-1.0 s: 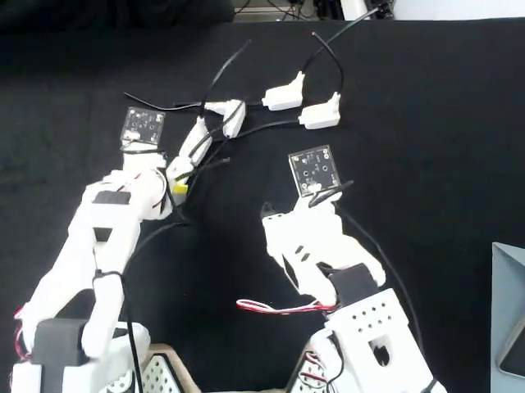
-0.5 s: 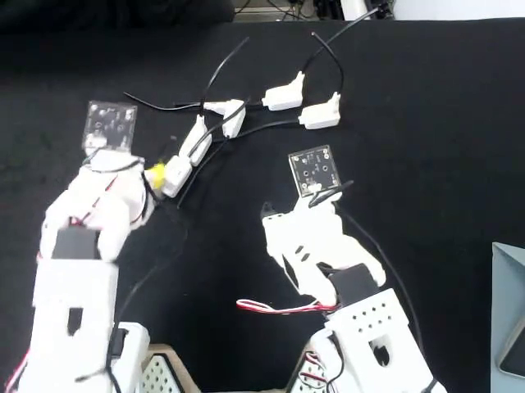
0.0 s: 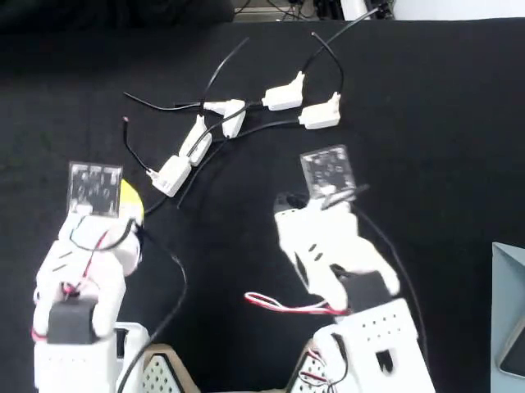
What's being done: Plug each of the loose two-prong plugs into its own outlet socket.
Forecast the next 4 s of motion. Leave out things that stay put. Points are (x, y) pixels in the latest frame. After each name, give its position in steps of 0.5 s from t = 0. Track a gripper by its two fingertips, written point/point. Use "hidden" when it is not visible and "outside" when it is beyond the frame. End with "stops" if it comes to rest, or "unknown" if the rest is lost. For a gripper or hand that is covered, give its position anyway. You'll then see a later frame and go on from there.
white plug adapter with black cables: (172, 173) (164, 167) stops
left gripper: (125, 183)/(114, 205) (131, 211)/(122, 227) (134, 229)/(126, 239) (136, 245)/(129, 249) stops
right gripper: (281, 196)/(292, 199) (294, 215)/(306, 217) (306, 236)/(317, 237) (318, 258)/(328, 257) (322, 263)/(331, 261) stops

